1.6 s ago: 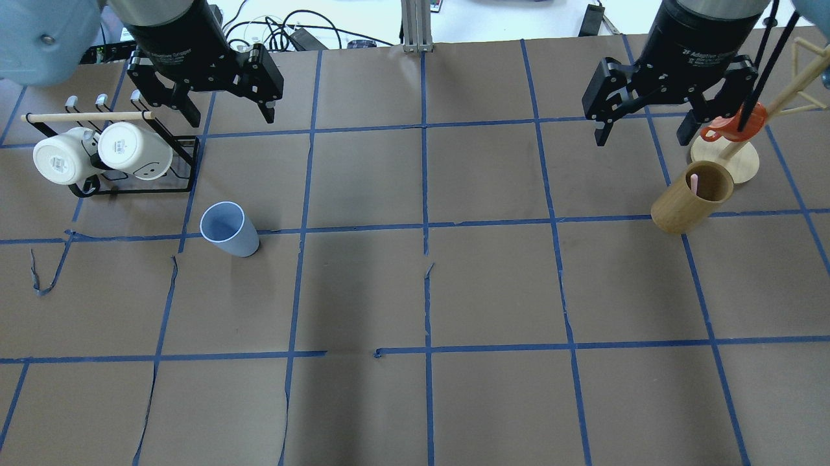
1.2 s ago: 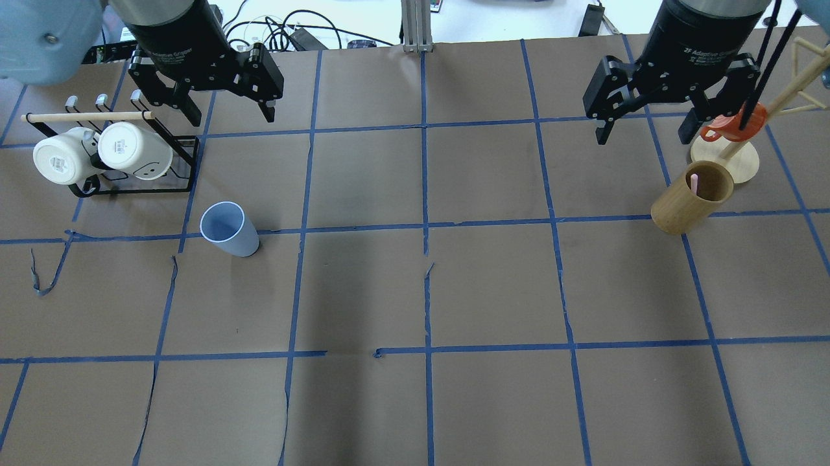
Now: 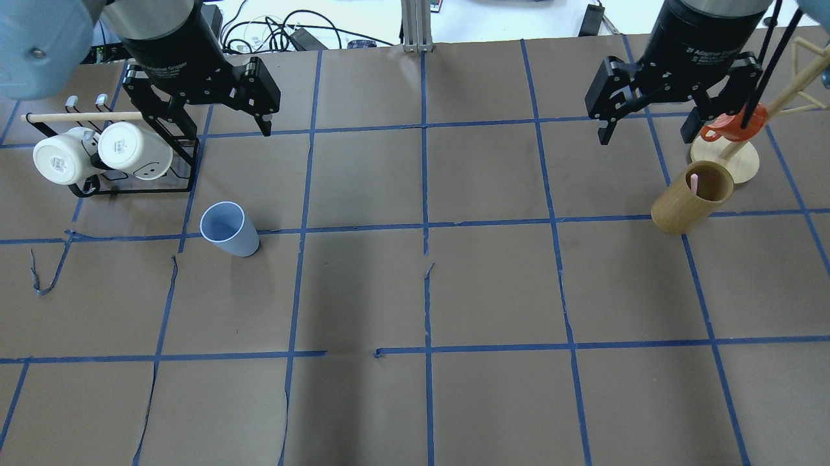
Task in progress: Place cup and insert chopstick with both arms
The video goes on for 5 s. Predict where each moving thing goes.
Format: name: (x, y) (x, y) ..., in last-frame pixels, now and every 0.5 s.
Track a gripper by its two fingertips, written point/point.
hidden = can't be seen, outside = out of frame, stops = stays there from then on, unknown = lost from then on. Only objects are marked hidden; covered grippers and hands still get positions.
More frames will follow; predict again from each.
robot's left gripper: (197, 135)/(265, 131) (195, 136)/(263, 131) (194, 137)/(262, 132) (193, 137)/(260, 135) (193, 134)/(260, 133) (193, 124)/(261, 121) (188, 130)/(255, 125) (190, 139)/(256, 134) (200, 143)/(261, 142) (231, 189)/(281, 193) (227, 228)/(275, 232)
robot's right gripper: (605, 140)/(681, 138) (606, 139)/(681, 138) (605, 141)/(680, 140) (601, 144)/(675, 143) (601, 143)/(676, 143) (601, 146)/(675, 143) (598, 149)/(671, 146) (599, 149)/(672, 145) (602, 150)/(675, 146) (625, 138)/(697, 129) (684, 132)/(748, 116)

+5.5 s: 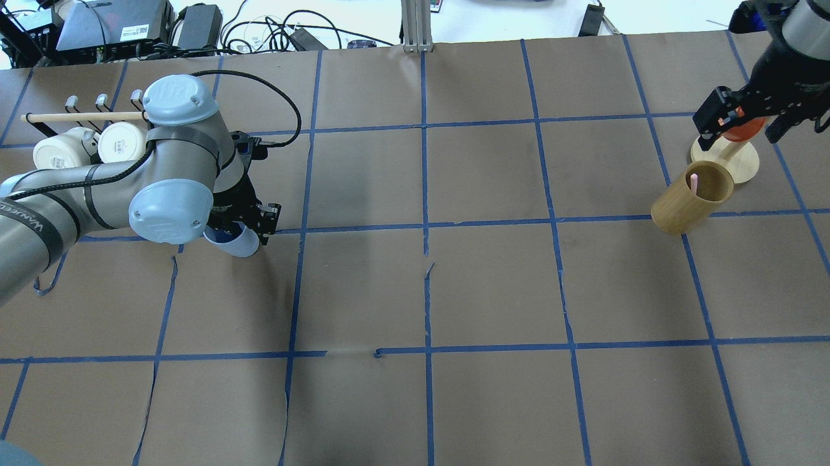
light blue cup: (230, 229) (238, 232) (303, 220) (380, 202) (415, 194) (428, 197) stops
pink chopstick: (690, 198) (690, 198) (690, 198) (690, 198) (690, 198) (690, 198) (688, 199) (691, 194) (696, 187) (735, 170) (755, 155)
robot's left gripper: (240, 237)/(266, 239) (253, 231)/(256, 231) (322, 222)/(324, 222) (403, 189)/(406, 188) (438, 189)/(441, 188) (428, 191)/(456, 181) (399, 159)/(452, 150) (345, 152)/(410, 155) (286, 173)/(351, 173) (226, 156)/(290, 157) (211, 147)/(277, 148)
robot's right gripper: (703, 145)/(765, 138) (677, 139)/(736, 151) (666, 149)/(721, 170) (666, 166)/(710, 185) (667, 175)/(710, 194) (670, 178)/(707, 195) (679, 185)/(694, 192) (688, 183)/(694, 186) (702, 176)/(708, 178) (745, 164)/(752, 167) (774, 143)/(782, 146)

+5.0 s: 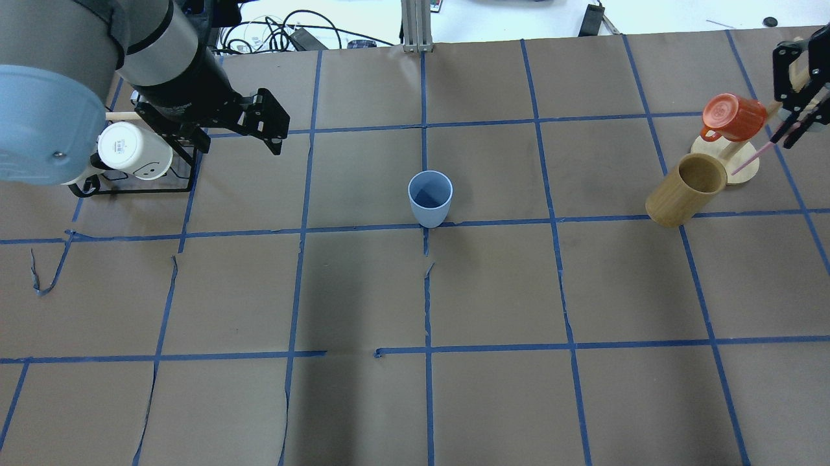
pink chopstick: (756, 154) (712, 136) (607, 108) (515, 127) (464, 151) (448, 153) (441, 157) (448, 166) (455, 189) stops
robot's right gripper: (775, 141)/(782, 144) (737, 122)/(744, 127) (624, 80)/(628, 86) (527, 85)/(530, 91) (467, 115)/(469, 120) (452, 112)/(454, 118) (443, 118)/(445, 123) (442, 116)/(447, 129) (454, 93)/(475, 141) (483, 85)/(520, 135) (540, 114)/(605, 135)

